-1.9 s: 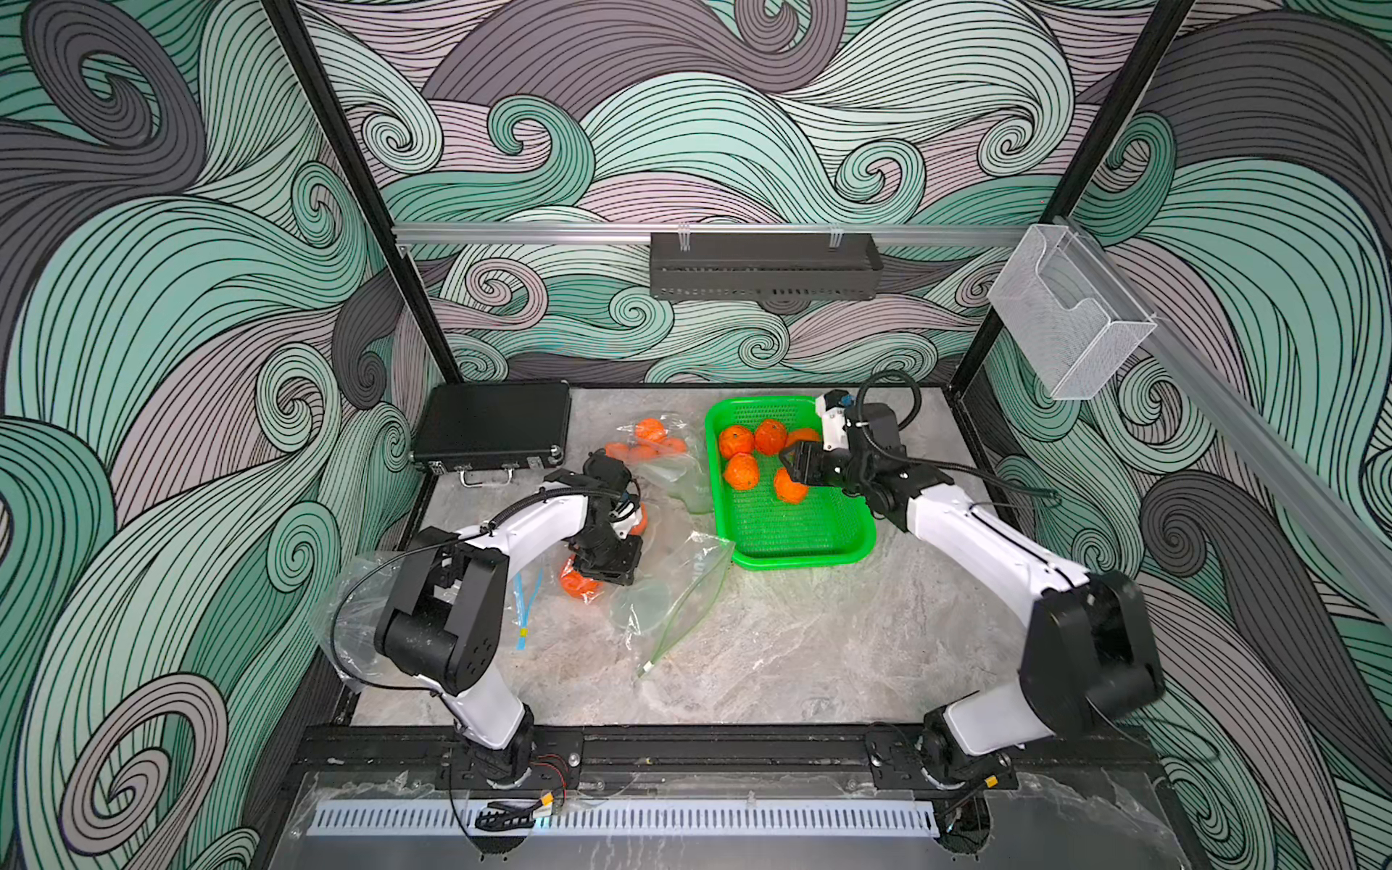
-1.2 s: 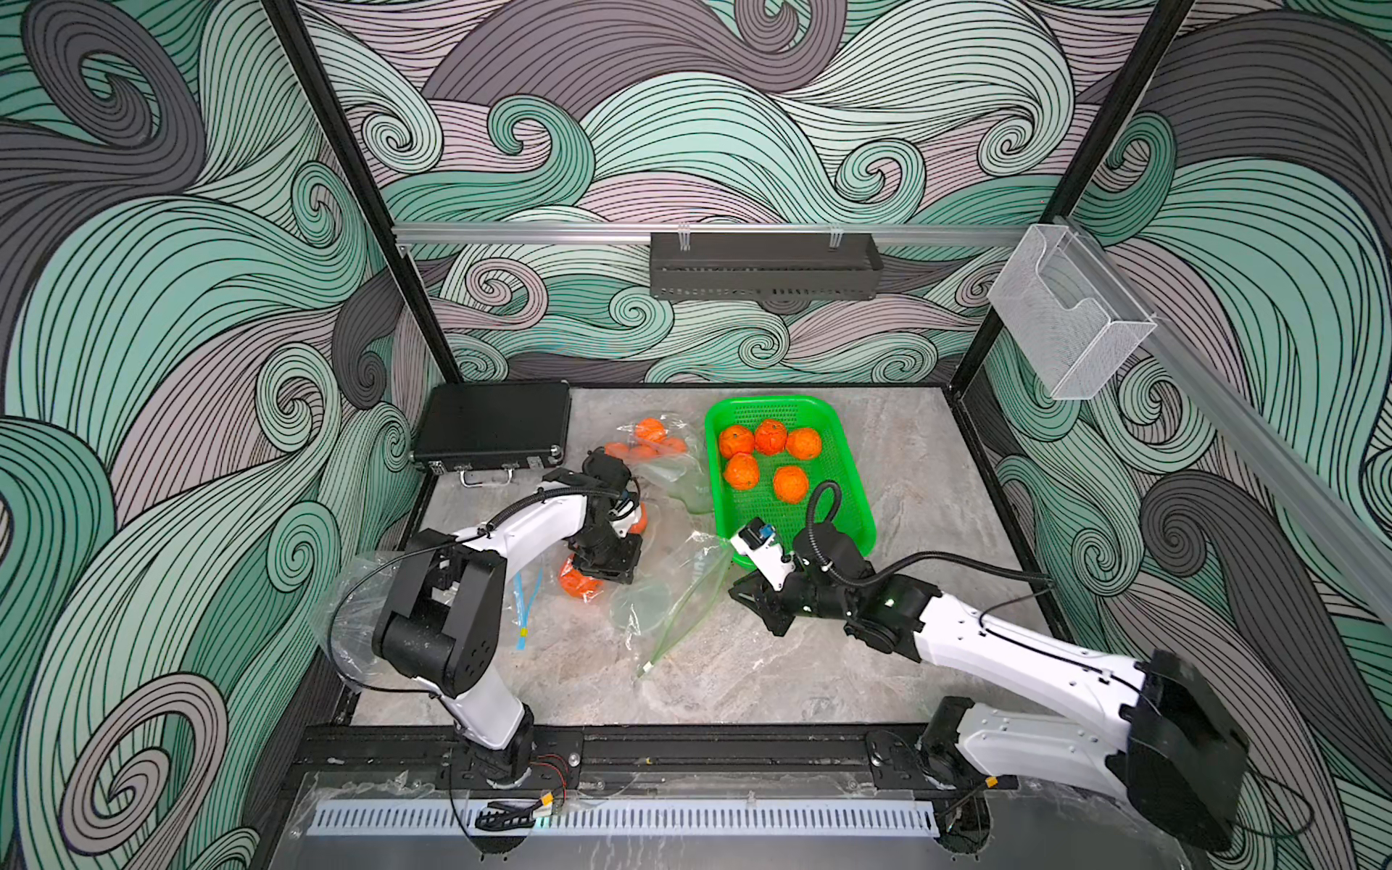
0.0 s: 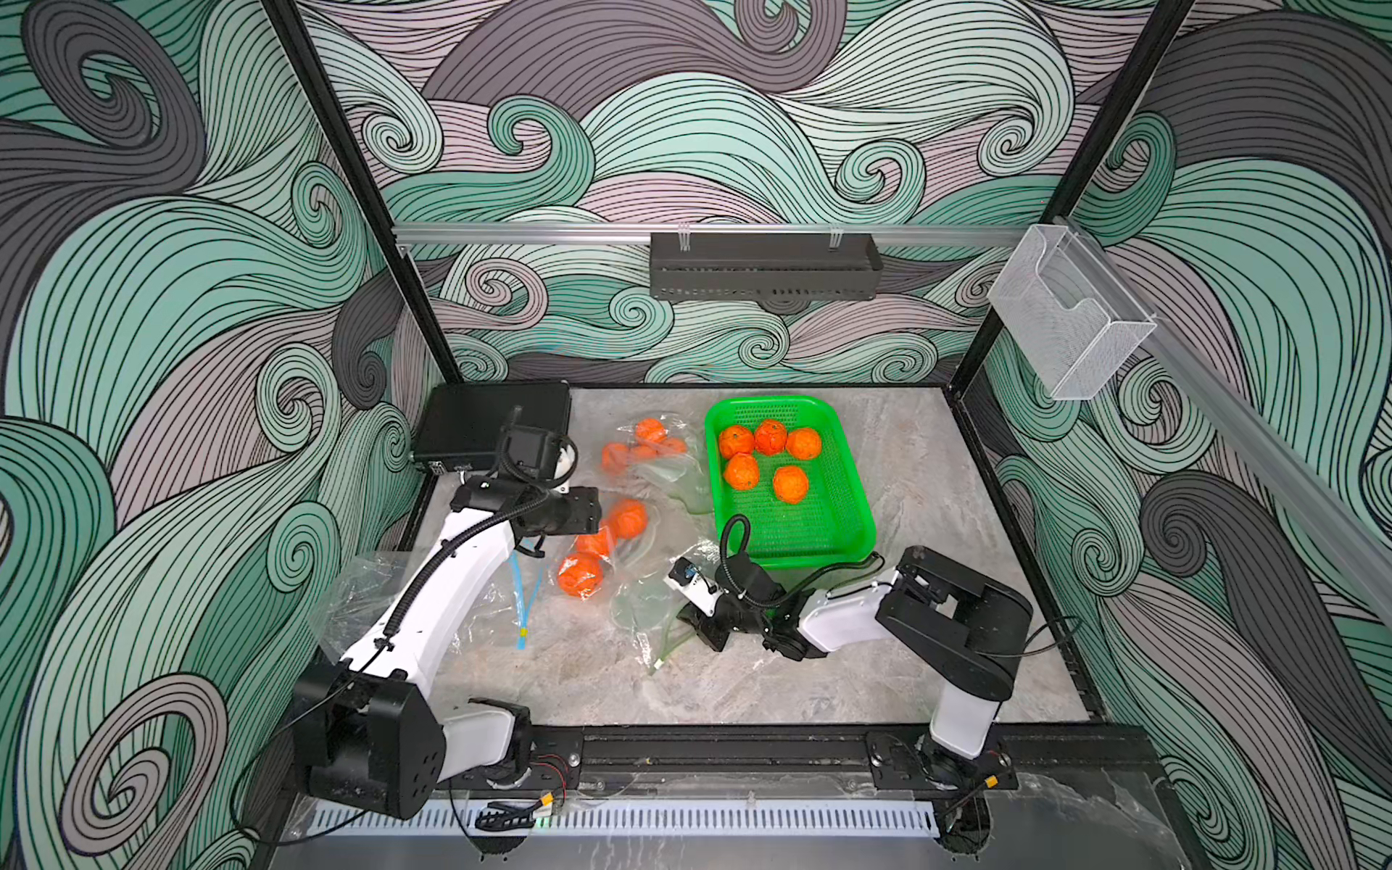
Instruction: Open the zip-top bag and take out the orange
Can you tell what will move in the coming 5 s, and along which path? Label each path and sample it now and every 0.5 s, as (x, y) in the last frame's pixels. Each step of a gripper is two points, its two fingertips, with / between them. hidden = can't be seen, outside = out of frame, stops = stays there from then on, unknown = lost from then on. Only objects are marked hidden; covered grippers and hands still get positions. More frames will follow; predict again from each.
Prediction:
orange: (626, 518) (626, 518) (629, 518) (623, 523) (617, 528) (617, 529) (620, 531) (631, 538) (651, 583) (653, 579) (657, 564)
orange: (594, 539) (594, 539) (598, 542) (590, 548) (582, 553) (582, 554) (583, 552) (591, 548) (616, 565) (619, 559) (626, 544)
robot's left gripper: (559, 516)/(599, 513) (567, 530)/(597, 524) (593, 519)/(593, 519) (632, 546)/(638, 550) (575, 489)/(619, 497) (553, 517)/(591, 498) (592, 520)/(594, 519) (610, 492)/(611, 492) (621, 491)/(621, 491) (620, 490)/(622, 490) (591, 511)/(592, 511)

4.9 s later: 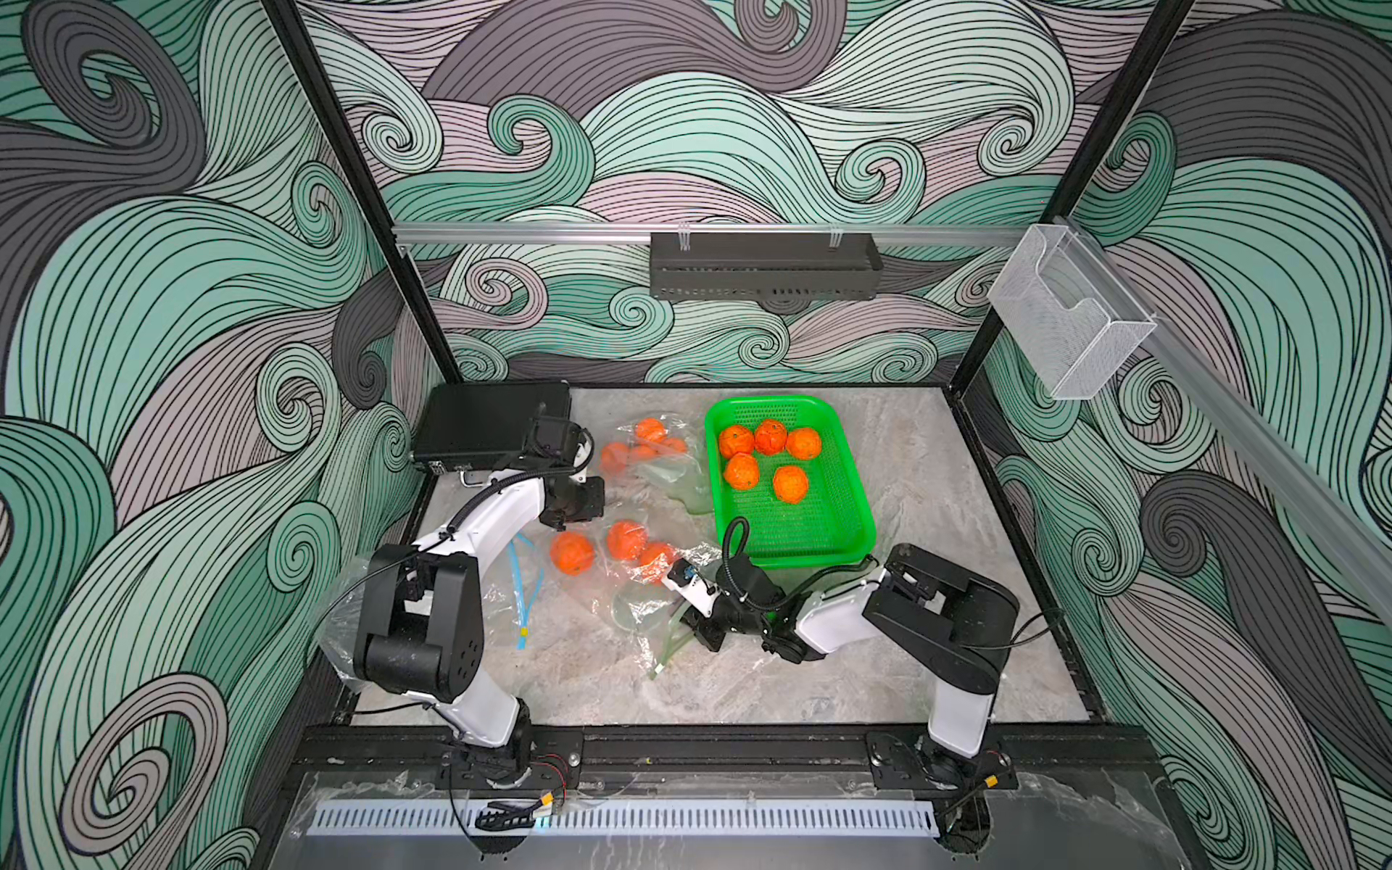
orange: (657, 563) (657, 569) (646, 563) (642, 559) (682, 585) (733, 555) (805, 502) (809, 487) (805, 485) (807, 472) (810, 472)
robot's left gripper: (592, 509)/(593, 509) (595, 523)/(596, 523) (595, 533)/(596, 533) stops
robot's right gripper: (672, 615)/(676, 607) (673, 619)/(688, 589) (646, 593)/(668, 556) (637, 581)/(656, 554) (674, 610)/(690, 580) (720, 592)/(740, 564) (793, 489)/(823, 482) (799, 498)/(828, 493) (792, 492)/(821, 487) (796, 479)/(828, 473) (796, 473)/(832, 466)

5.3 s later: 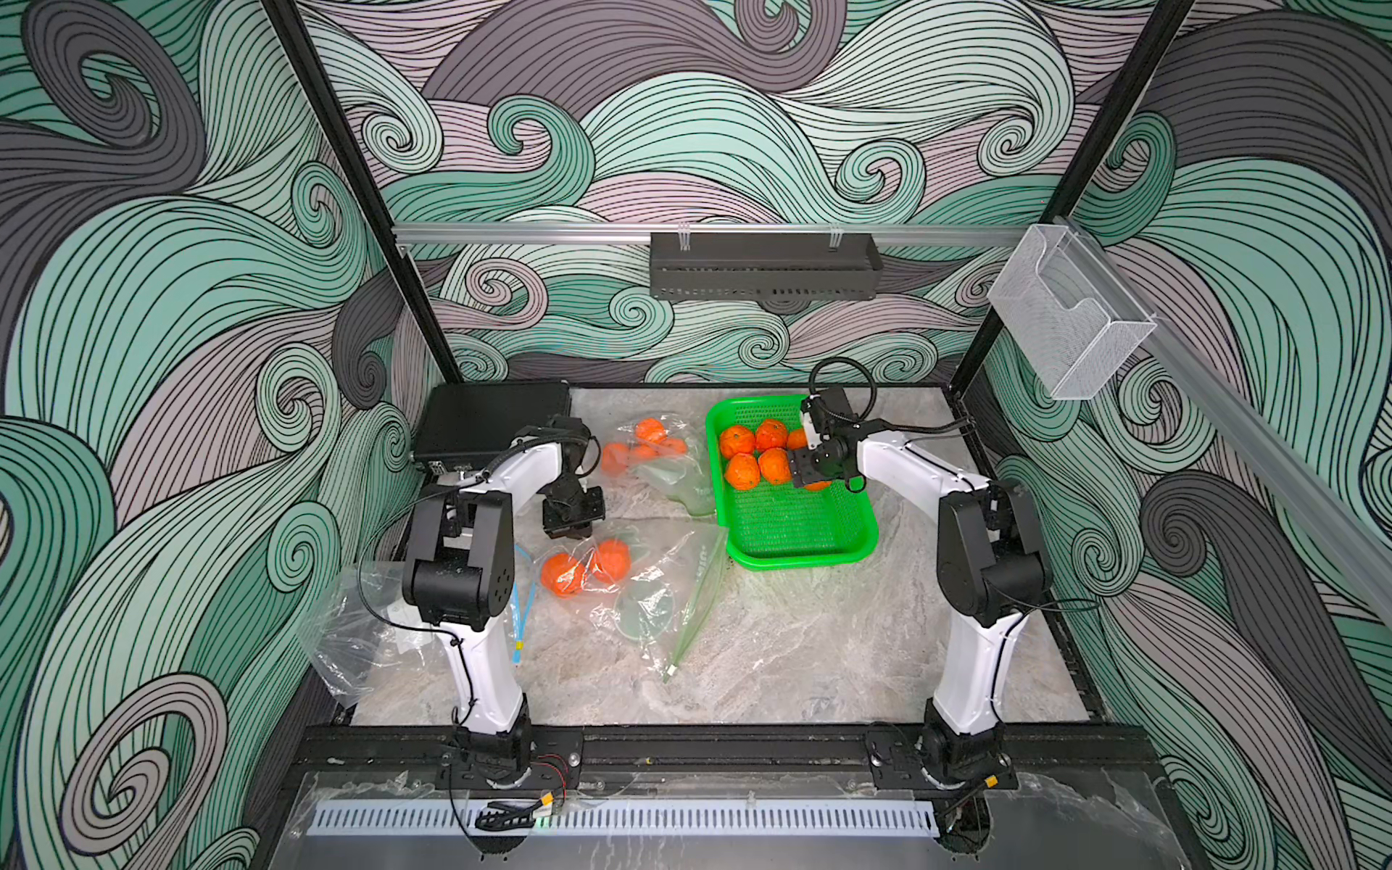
orange: (561, 574) (561, 574) (561, 574) (561, 574) (561, 574) (561, 574) (562, 574) (569, 571) (577, 573) (585, 576) (590, 579)
robot's left gripper: (590, 539)/(591, 539) (590, 539)/(591, 539) (590, 539)/(591, 539) (590, 539)/(591, 539) (590, 540)/(591, 539) (590, 540)/(591, 540) (570, 524)/(604, 513) (565, 556)/(598, 541) (593, 550)/(606, 541) (614, 554)/(614, 554) (615, 555)/(615, 554)
robot's right gripper: (797, 471)/(833, 463) (819, 483)/(827, 481) (813, 479)/(820, 478) (808, 480)/(821, 479) (731, 583)/(739, 572) (683, 601)/(689, 589) (674, 605)/(681, 591) (669, 605)/(678, 589) (668, 606)/(677, 589) (658, 606)/(671, 579) (632, 578)/(651, 548)

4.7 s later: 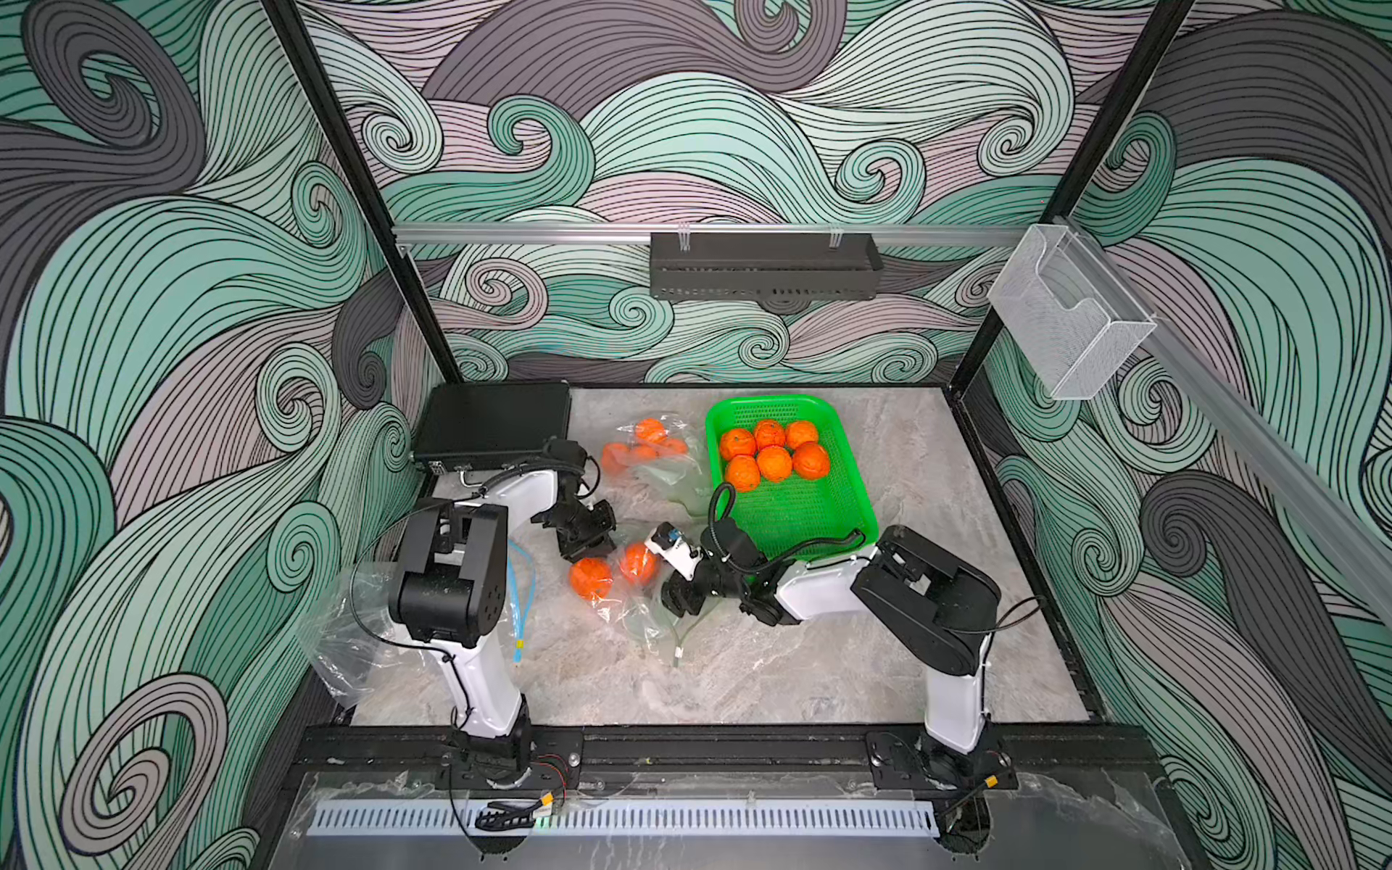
clear zip-top bag with green zipper: (626, 585) (625, 578) (645, 592) (656, 598) (662, 600) (665, 602) (660, 599) (652, 593) stops
orange: (639, 561) (634, 554) (664, 573) (670, 579) (668, 579) (668, 579) (664, 577) (658, 575) (683, 579) (711, 569) (733, 533)
orange: (589, 576) (591, 580) (607, 593) (615, 600) (619, 606) (618, 605) (614, 603) (612, 602) (607, 606) stops
robot's left gripper: (616, 554)/(617, 553) (615, 558)/(615, 558) (614, 561)/(615, 561) (612, 560)/(612, 559) (611, 554)/(612, 554) (632, 533)/(646, 527) (651, 565)/(651, 565) (648, 570)/(648, 570) (641, 583)/(642, 582) (632, 587)/(633, 587) (625, 581)/(625, 580)
robot's right gripper: (644, 591)/(660, 561) (629, 573)/(647, 545) (659, 596)/(673, 570) (686, 610)/(702, 579) (689, 617)/(706, 580) (690, 603)/(703, 580) (671, 597)/(687, 567) (644, 597)/(662, 563) (661, 605)/(676, 575) (700, 586)/(718, 556) (749, 492)/(778, 483)

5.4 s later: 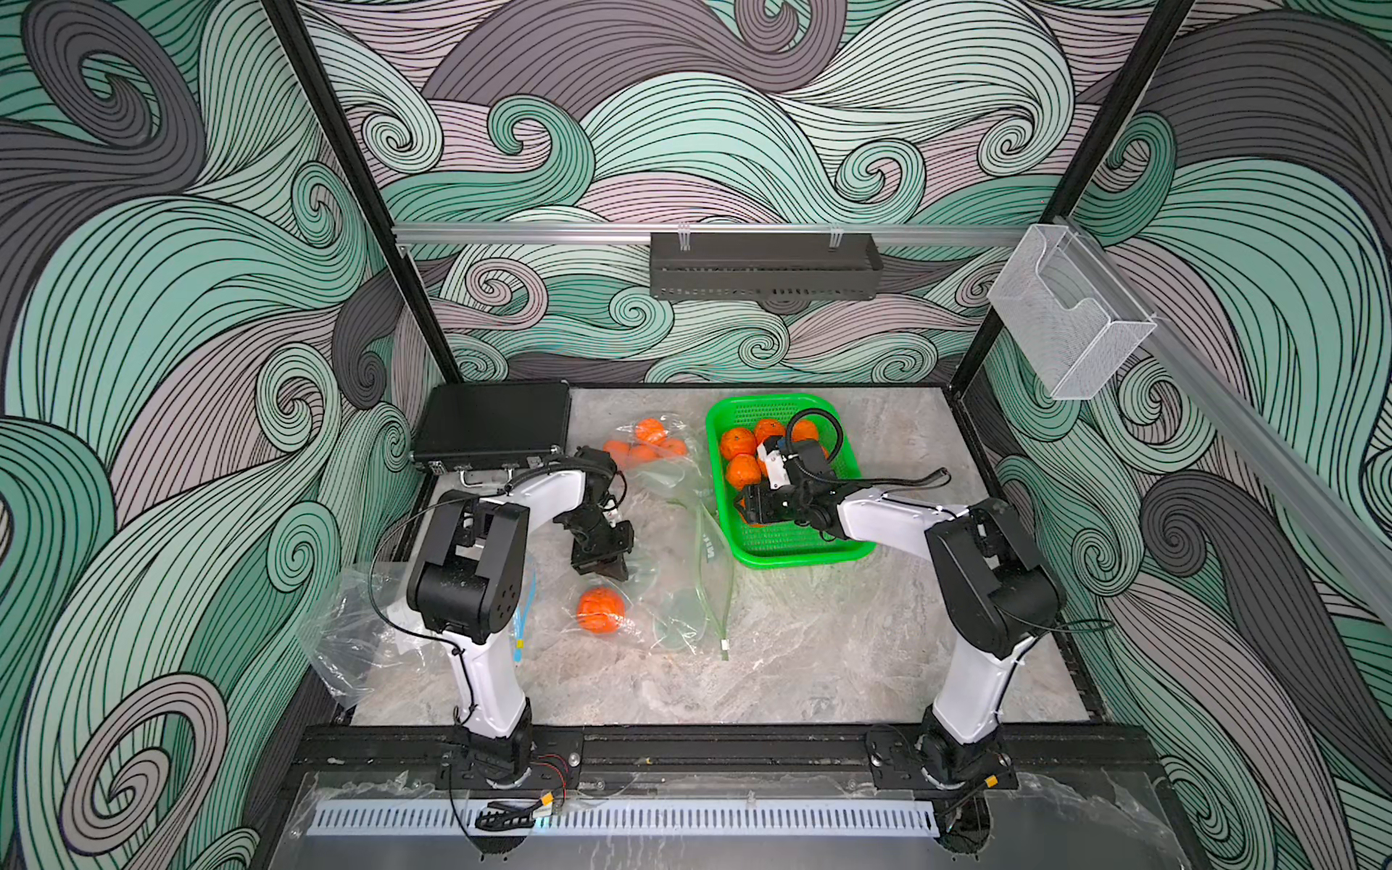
clear zip-top bag with green zipper: (657, 581) (657, 581) (657, 581) (656, 584) (653, 592) (650, 600) (652, 605) (655, 609) (663, 596) stops
orange: (600, 611) (600, 611) (600, 611) (600, 612) (598, 612) (596, 613) (600, 611) (605, 609) (642, 596) (679, 583) (672, 586)
robot's left gripper: (625, 580)/(625, 579) (625, 580)/(625, 579) (624, 580)/(625, 579) (623, 579)/(625, 579) (622, 577)/(628, 575) (580, 538)/(616, 526) (555, 606)/(589, 585) (590, 584)/(591, 583) (622, 555)/(622, 555) (641, 545)/(641, 545) (626, 562)/(627, 562)
robot's right gripper: (737, 502)/(765, 499) (728, 493)/(760, 493) (733, 477)/(768, 475) (741, 528)/(759, 518) (709, 576)/(714, 569) (695, 622)/(701, 612) (690, 622)/(697, 608) (687, 628)/(694, 613) (682, 641)/(691, 618) (679, 642)/(692, 610) (683, 637)/(701, 600)

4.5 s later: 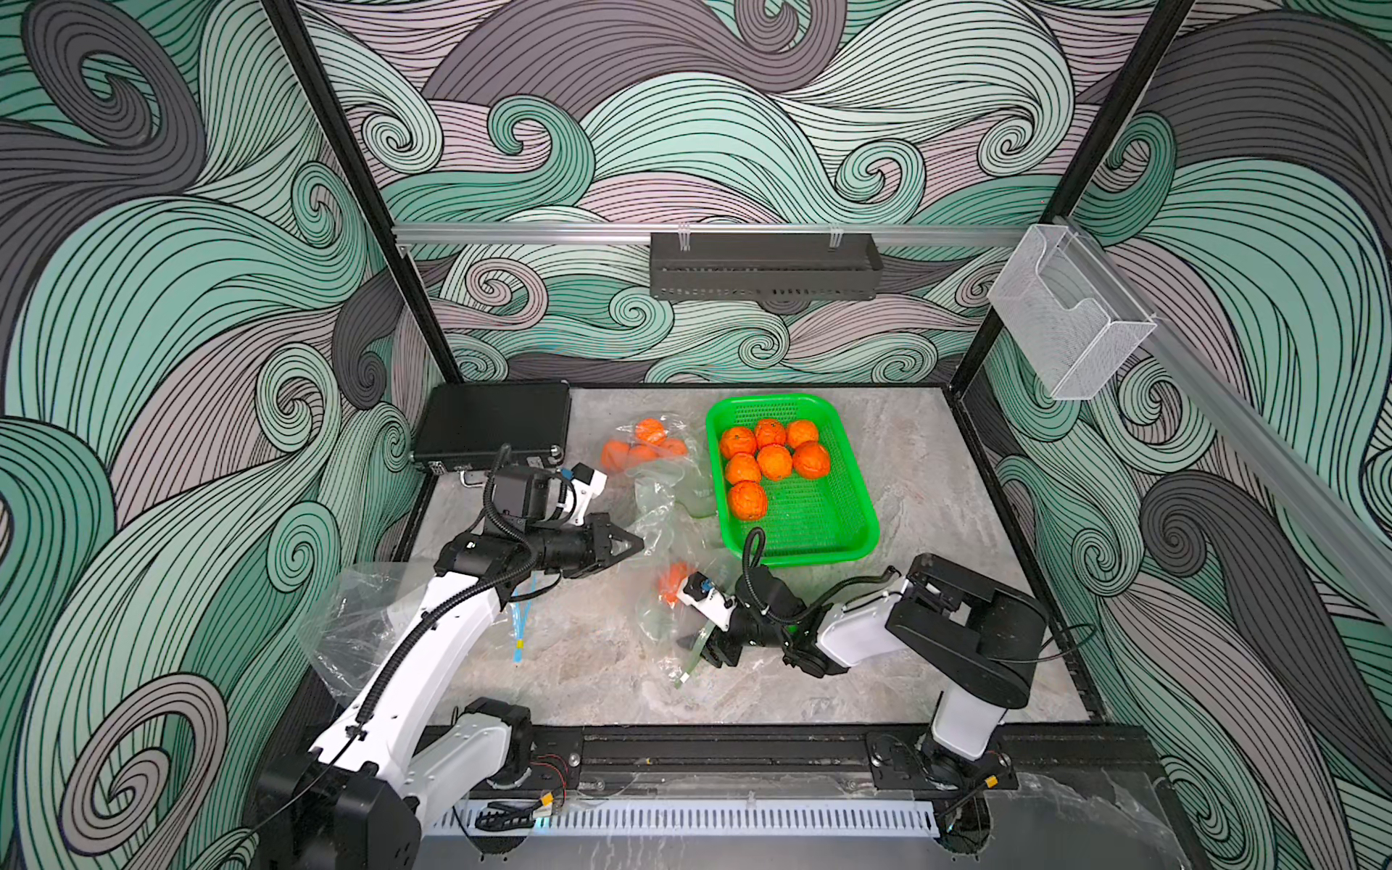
clear zip-top bag with green zipper: (672, 583) (666, 588) (659, 587) (657, 583) (657, 583) (646, 594) stops
orange: (679, 583) (672, 586) (672, 587) (676, 583) (689, 583) (729, 594) (778, 519) (793, 492) stops
robot's left gripper: (641, 545)/(641, 545) (626, 562)/(627, 562) (622, 565)/(623, 565) (621, 565)/(622, 565) (610, 554)/(610, 554) (584, 552)/(585, 552) (574, 549)/(575, 549) stops
robot's right gripper: (679, 642)/(692, 610) (683, 637)/(701, 600) (669, 615)/(692, 574) (655, 597)/(677, 560) (675, 598)/(692, 568) (711, 605)/(728, 574) (775, 479)/(802, 472) (779, 477)/(804, 482) (772, 477)/(795, 484) (766, 474)/(798, 483) (786, 447)/(827, 454)

